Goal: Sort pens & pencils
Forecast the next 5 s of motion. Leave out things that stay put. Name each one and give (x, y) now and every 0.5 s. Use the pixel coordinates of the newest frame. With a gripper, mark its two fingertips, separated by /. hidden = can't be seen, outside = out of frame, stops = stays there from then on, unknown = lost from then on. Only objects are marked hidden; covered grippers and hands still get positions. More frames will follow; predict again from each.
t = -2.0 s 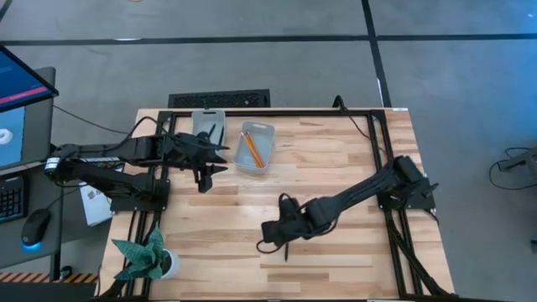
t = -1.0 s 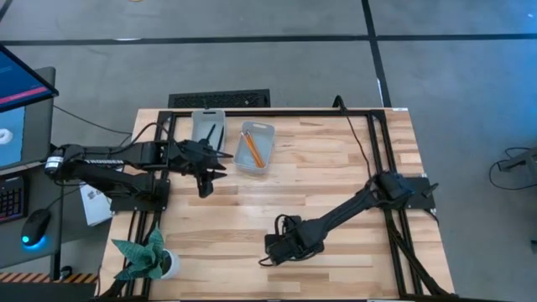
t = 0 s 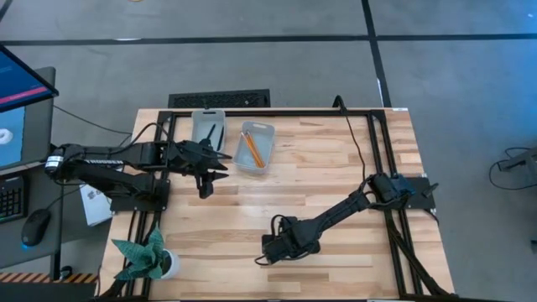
black pen: hidden hidden hidden hidden (270, 181) (269, 156) (269, 148) (268, 145) (268, 144) (265, 143) (262, 142)
robot's left gripper: (228, 170)/(228, 175) (228, 170)/(228, 175) (228, 170)/(228, 175) (227, 167)/(228, 172) (238, 158)/(239, 163) (258, 154)/(257, 157) (264, 146)/(263, 150) (264, 146)/(264, 149) (263, 140)/(264, 147) (263, 137)/(264, 145) (262, 134)/(263, 140)
robot's right gripper: (282, 245)/(290, 245) (285, 244)/(289, 244) (284, 242)/(288, 242) (276, 226)/(280, 226) (270, 192)/(274, 191) (271, 163)/(274, 160) (273, 158)/(276, 155) (272, 155)/(275, 152) (271, 153)/(274, 150) (266, 153)/(269, 150) (264, 152)/(266, 149)

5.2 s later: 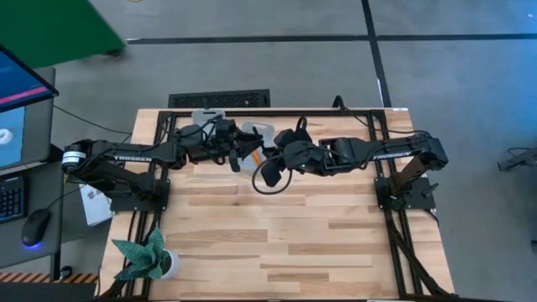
black pen: (261, 142) (261, 142) (261, 142) (261, 143) (261, 143) (261, 142) (261, 142) (257, 140) (252, 135) (244, 129) (226, 122)
robot's left gripper: (262, 136)/(263, 140) (263, 137)/(263, 138) (263, 138)/(263, 140) (263, 139)/(263, 140) (263, 139)/(263, 140) (263, 139)/(263, 140) (263, 139)/(263, 140) (260, 135)/(261, 136) (253, 129)/(254, 130) (247, 123)/(248, 123) (224, 114)/(226, 114)
robot's right gripper: (263, 153)/(266, 150) (263, 152)/(266, 149) (263, 153)/(266, 150) (263, 153)/(266, 150) (263, 153)/(266, 150) (263, 153)/(266, 150) (262, 154)/(268, 147) (275, 160)/(283, 151) (313, 144)/(322, 135) (329, 155)/(337, 148) (322, 169)/(328, 163)

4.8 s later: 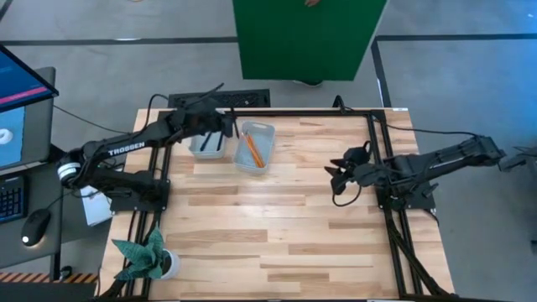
black pen: (235, 122) (213, 122) (216, 129) (218, 134) (222, 138) (221, 138) (219, 138) (218, 138) (216, 138) (209, 139) (217, 139)
robot's left gripper: (235, 116)/(237, 116) (214, 113)/(215, 113) (214, 123)/(216, 123) (219, 124)/(221, 124) (222, 123)/(224, 123) (222, 124)/(224, 124) (220, 124)/(222, 124) (217, 128)/(220, 128) (219, 127)/(225, 127) (228, 111)/(232, 113) (217, 118)/(220, 125)
robot's right gripper: (324, 167)/(330, 160) (321, 167)/(327, 161) (321, 165)/(328, 159) (322, 165)/(328, 159) (322, 165)/(328, 159) (322, 165)/(328, 159) (322, 165)/(328, 159) (322, 165)/(328, 159) (322, 165)/(328, 159) (322, 165)/(329, 159) (329, 158)/(335, 150)

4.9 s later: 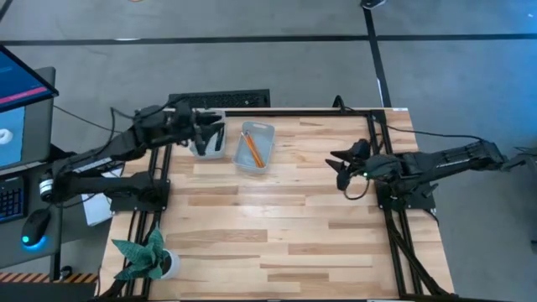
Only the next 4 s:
robot's left gripper: (221, 116)/(224, 122) (206, 124)/(209, 130) (196, 137)/(198, 143) (199, 145)/(201, 151) (205, 151)/(207, 156) stops
robot's right gripper: (325, 160)/(330, 152) (348, 146)/(354, 139) (351, 148)/(355, 141) (339, 156)/(342, 148) stops

